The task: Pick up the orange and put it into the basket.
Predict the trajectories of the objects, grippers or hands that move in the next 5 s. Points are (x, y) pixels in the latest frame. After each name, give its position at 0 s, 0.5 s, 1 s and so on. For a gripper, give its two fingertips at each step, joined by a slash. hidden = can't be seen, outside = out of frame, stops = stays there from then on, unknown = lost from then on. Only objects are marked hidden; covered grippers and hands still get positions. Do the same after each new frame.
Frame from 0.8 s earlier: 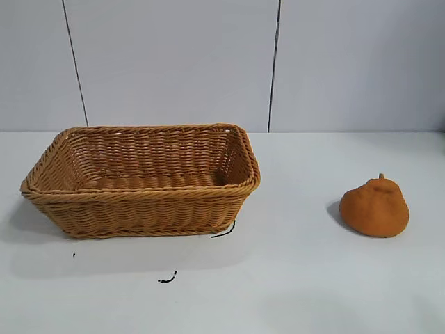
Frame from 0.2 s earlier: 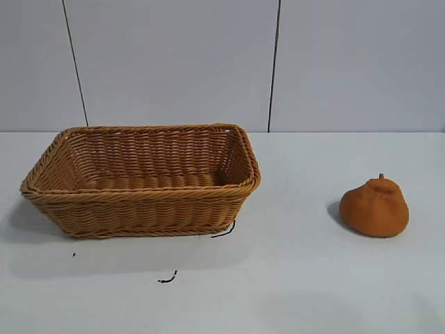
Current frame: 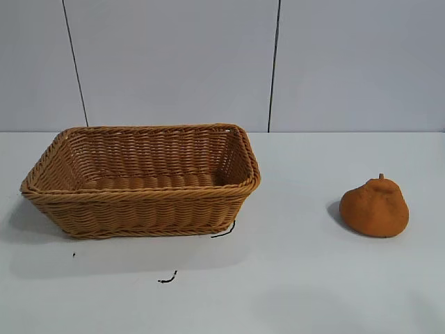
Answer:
orange with knobby top: (374, 207) (374, 207) (374, 207) (374, 207) (375, 195) (376, 145) (378, 95) (318, 94) (228, 116) (177, 137) (177, 157)
black robot gripper: outside outside outside outside (346, 181)/(406, 181) (356, 138)/(401, 135) (365, 96)/(395, 90) (309, 98)/(331, 91) (220, 120)/(238, 114) (194, 123)/(216, 117) (245, 102)/(284, 95)

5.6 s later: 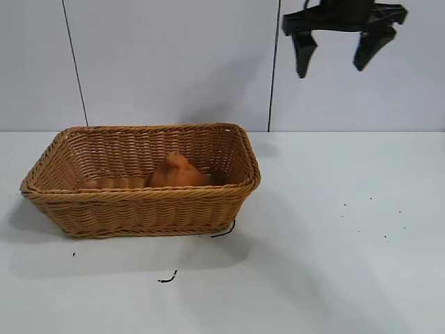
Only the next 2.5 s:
black robot gripper: (302, 77)/(359, 70) (352, 94)/(390, 87) (403, 110)/(421, 105) outside outside outside

